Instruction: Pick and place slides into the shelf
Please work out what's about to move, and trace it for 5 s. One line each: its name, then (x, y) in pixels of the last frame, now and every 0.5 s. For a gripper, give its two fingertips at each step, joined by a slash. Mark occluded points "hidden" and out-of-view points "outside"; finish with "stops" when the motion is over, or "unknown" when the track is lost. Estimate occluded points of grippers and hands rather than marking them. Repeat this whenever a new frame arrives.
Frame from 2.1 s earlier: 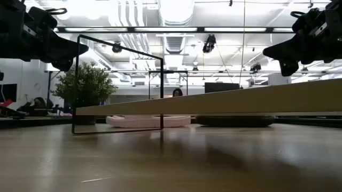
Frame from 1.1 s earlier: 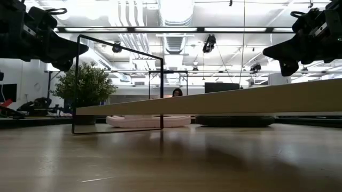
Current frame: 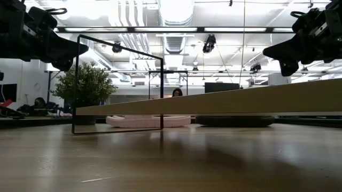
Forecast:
robot's left gripper: (87, 52)/(87, 52) (87, 52)/(87, 52) (87, 52)/(87, 52) (87, 50)/(87, 50) (88, 31)/(88, 31) (89, 30)/(89, 30) (90, 31)/(90, 31) (91, 33)/(91, 33) (91, 32)/(91, 32) (90, 31)/(90, 31) (90, 28)/(90, 28)
robot's right gripper: (259, 51)/(259, 51) (259, 51)/(259, 51) (259, 50)/(259, 50) (258, 46)/(258, 46) (256, 45)/(256, 45) (256, 30)/(256, 30) (256, 25)/(256, 25) (260, 26)/(260, 26) (258, 49)/(258, 49) (254, 64)/(254, 64) (256, 74)/(256, 75)

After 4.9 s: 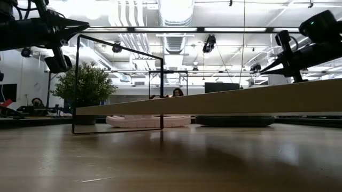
robot's left gripper: (90, 28)/(90, 28) (90, 26)/(90, 26) (90, 26)/(90, 26) (90, 26)/(90, 26) (90, 26)/(90, 26) (90, 26)/(90, 26) (90, 25)/(90, 25) (88, 19)/(88, 19) stops
robot's right gripper: (256, 72)/(256, 72) (251, 80)/(254, 84) (252, 88)/(256, 94) (255, 94)/(259, 100) (258, 101)/(263, 106) (256, 100)/(261, 105) (252, 102)/(257, 108) (248, 105)/(252, 111) (249, 107)/(254, 113) (246, 105)/(250, 111) (245, 107)/(249, 113)

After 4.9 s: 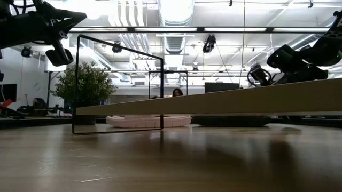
black slide sandal: (231, 116) (230, 115) (230, 113) (227, 108) (233, 88) (233, 62) (230, 31) (229, 16) (229, 1) (232, 0) (228, 0)
robot's left gripper: (88, 18)/(88, 18) (88, 18)/(88, 18) (88, 18)/(88, 18) (87, 17)/(87, 17) outside outside outside outside outside stops
robot's right gripper: (245, 107)/(249, 113) (247, 110)/(247, 110) (241, 103)/(241, 103) (238, 94)/(238, 94) (236, 70)/(236, 70) (242, 43)/(242, 43) (239, 10)/(239, 10) outside outside outside outside

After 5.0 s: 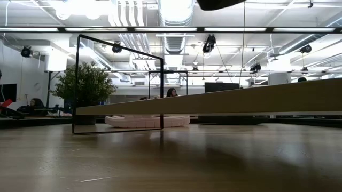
black slide sandal: (228, 0) (230, 0) (248, 0) (254, 0) (269, 3) (292, 16) (295, 17) (303, 35) (303, 38) (314, 36) (318, 36)

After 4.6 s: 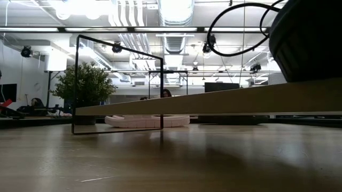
black slide sandal: (316, 36) (318, 36) (319, 35) (327, 37) (337, 40) (340, 41) (340, 41) (340, 40) (340, 40) (340, 39) (327, 36)
robot's right gripper: outside outside outside outside outside outside (294, 55)/(297, 61) (279, 74)/(279, 74) (279, 80)/(279, 80) (286, 81)/(286, 81) (296, 82)/(296, 82)

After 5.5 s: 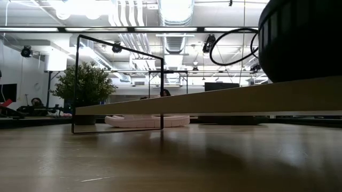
robot's right gripper: (302, 78)/(302, 78) (257, 69)/(257, 69) (226, 50)/(226, 51) (222, 42)/(222, 42) (228, 45)/(228, 45) (231, 61)/(231, 61) (235, 74)/(235, 74) (243, 80)/(243, 80) (252, 92)/(252, 92) (252, 99)/(252, 99) (252, 101)/(253, 101)

